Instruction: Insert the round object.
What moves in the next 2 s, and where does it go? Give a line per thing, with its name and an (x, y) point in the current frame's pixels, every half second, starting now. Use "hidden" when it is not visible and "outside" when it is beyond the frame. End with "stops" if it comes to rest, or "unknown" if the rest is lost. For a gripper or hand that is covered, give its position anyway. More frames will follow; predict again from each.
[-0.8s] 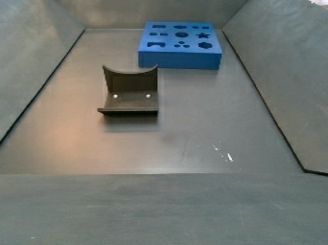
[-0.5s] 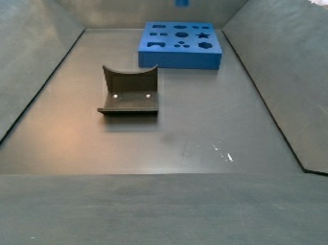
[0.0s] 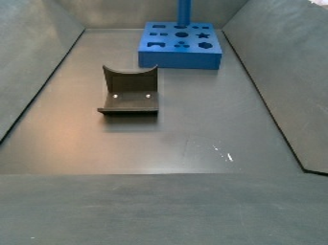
blue round peg: (184, 12) (183, 15) (182, 17) stops

